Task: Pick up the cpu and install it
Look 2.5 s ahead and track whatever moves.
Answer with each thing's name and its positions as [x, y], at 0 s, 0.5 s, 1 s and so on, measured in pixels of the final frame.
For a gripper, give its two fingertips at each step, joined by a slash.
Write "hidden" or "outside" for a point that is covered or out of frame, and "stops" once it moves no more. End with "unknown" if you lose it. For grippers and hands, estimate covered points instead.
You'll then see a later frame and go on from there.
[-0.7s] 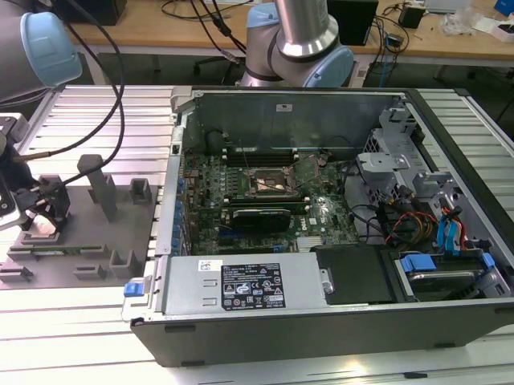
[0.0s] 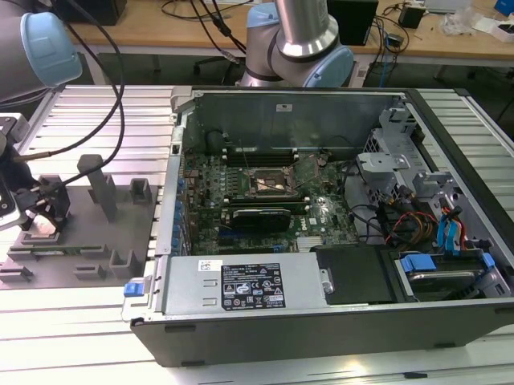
silver CPU chip: [42, 227] [42, 227] [42, 227] [41, 225] [36, 218] [34, 214]
gripper: [62, 227]/[31, 227] [62, 227]/[31, 227] [60, 227]/[34, 228] [60, 227]/[34, 228] [56, 221]/[28, 221] [52, 216]/[24, 217]

